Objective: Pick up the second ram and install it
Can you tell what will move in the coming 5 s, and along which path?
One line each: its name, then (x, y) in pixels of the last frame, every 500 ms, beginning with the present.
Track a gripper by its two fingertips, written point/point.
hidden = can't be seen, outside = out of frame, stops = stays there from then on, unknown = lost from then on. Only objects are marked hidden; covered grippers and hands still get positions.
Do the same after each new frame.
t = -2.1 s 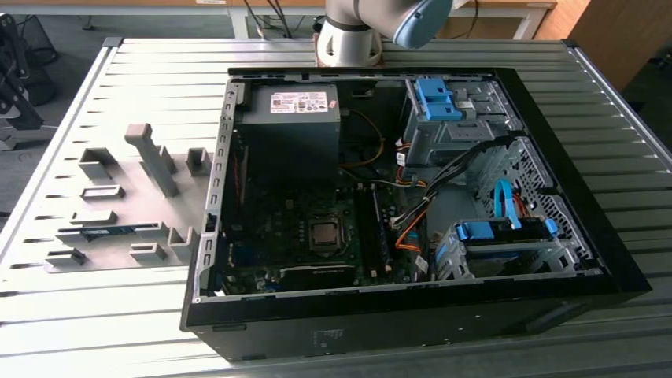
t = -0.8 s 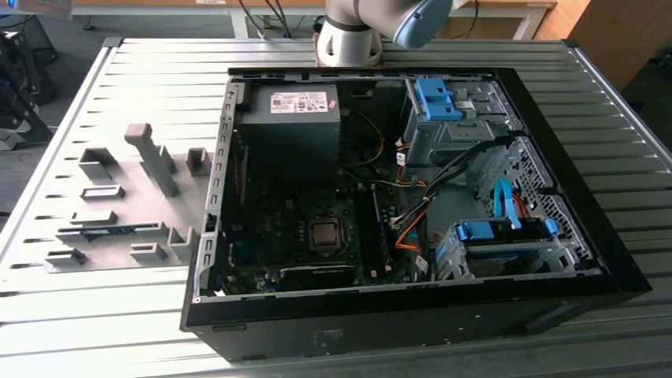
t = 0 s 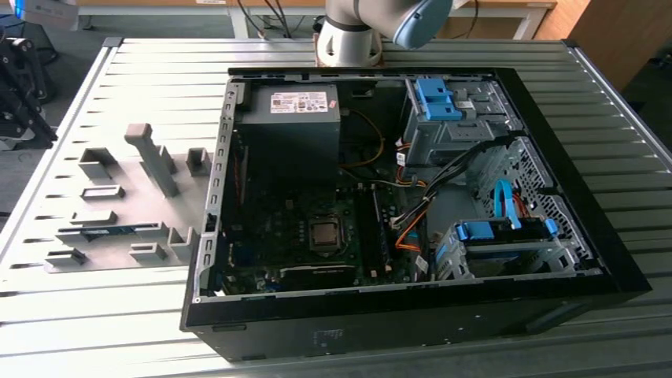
gripper: (51, 144)/(48, 150) (55, 139)/(46, 157) (59, 144)/(51, 161) (63, 149)/(55, 166) (65, 151)/(57, 169) (66, 152)/(58, 169) (66, 153)/(59, 170) (67, 154)/(60, 171) (69, 155)/(61, 173) (71, 158)/(64, 175) (74, 164)/(66, 181)

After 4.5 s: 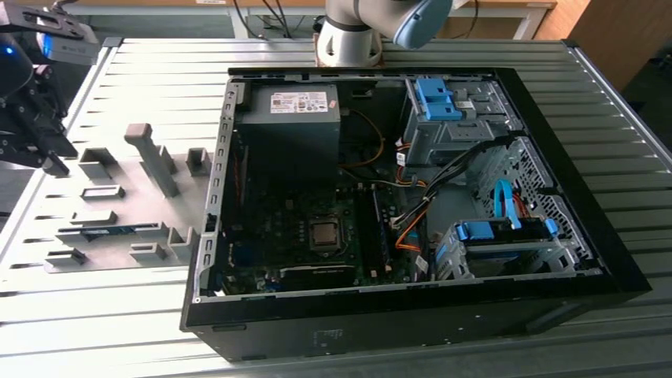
gripper: (71, 158)/(64, 175) (74, 164)/(66, 181) (77, 169)/(70, 186) (77, 170)/(70, 187) (78, 171)/(71, 188) (79, 173)/(72, 190) (80, 174)/(73, 191) stops

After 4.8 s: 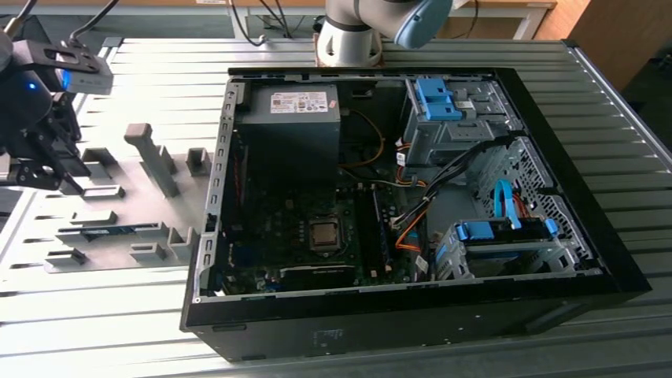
gripper: (82, 177)/(76, 194) (83, 177)/(76, 194) (83, 178)/(76, 194) (85, 180)/(78, 197) (87, 186)/(81, 203) (89, 195)/(82, 212) (91, 201)/(85, 218) (94, 203)/(88, 220) (96, 206)/(90, 222) (98, 209)/(92, 226) (99, 210)/(93, 227)

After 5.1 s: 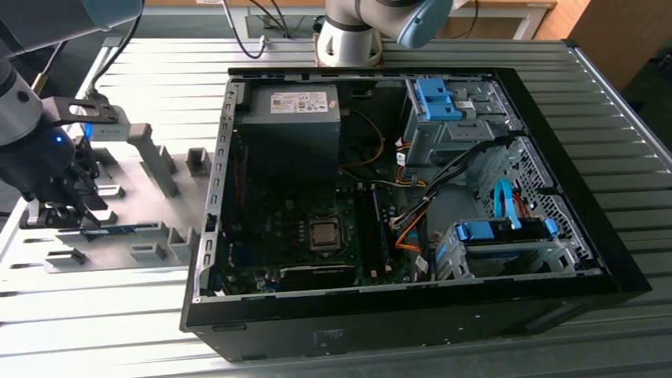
gripper: (99, 210)/(93, 227) (99, 210)/(94, 227) (100, 212)/(95, 228) (102, 214)/(96, 230) (104, 216)/(98, 232) (105, 218)/(100, 234) (107, 219)/(102, 235) stops

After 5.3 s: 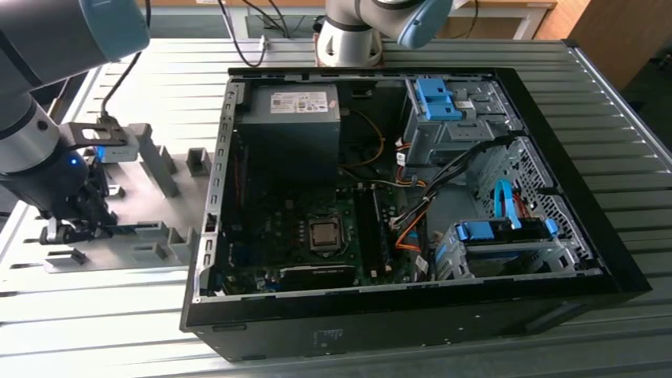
green RAM stick: (111, 230) (111, 230) (111, 230) (111, 230) (111, 230) (109, 228) (107, 226) (105, 223) stops
gripper: (108, 226)/(105, 236) (107, 228)/(106, 234) (107, 230)/(106, 232) (107, 230)/(106, 232) (107, 230)/(106, 232) (105, 228)/(104, 230) (101, 224)/(101, 227) stops

